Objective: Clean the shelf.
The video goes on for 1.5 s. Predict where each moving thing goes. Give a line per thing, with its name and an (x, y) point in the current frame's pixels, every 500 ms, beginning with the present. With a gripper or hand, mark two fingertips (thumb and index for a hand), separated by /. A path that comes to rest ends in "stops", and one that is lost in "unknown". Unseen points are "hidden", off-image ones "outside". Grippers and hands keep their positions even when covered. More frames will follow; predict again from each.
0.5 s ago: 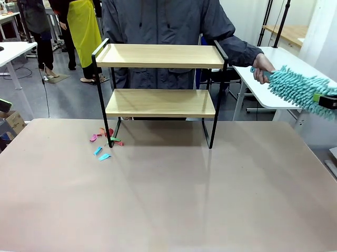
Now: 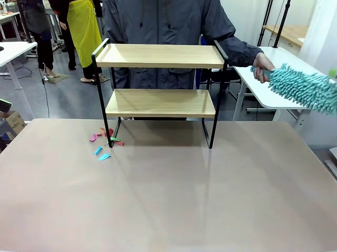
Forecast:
human hand: (274, 71)/(266, 81) (276, 71)/(268, 82) (278, 72)/(270, 83) (281, 73)/(273, 84)
robot's right gripper: outside/(331, 73) outside outside outside

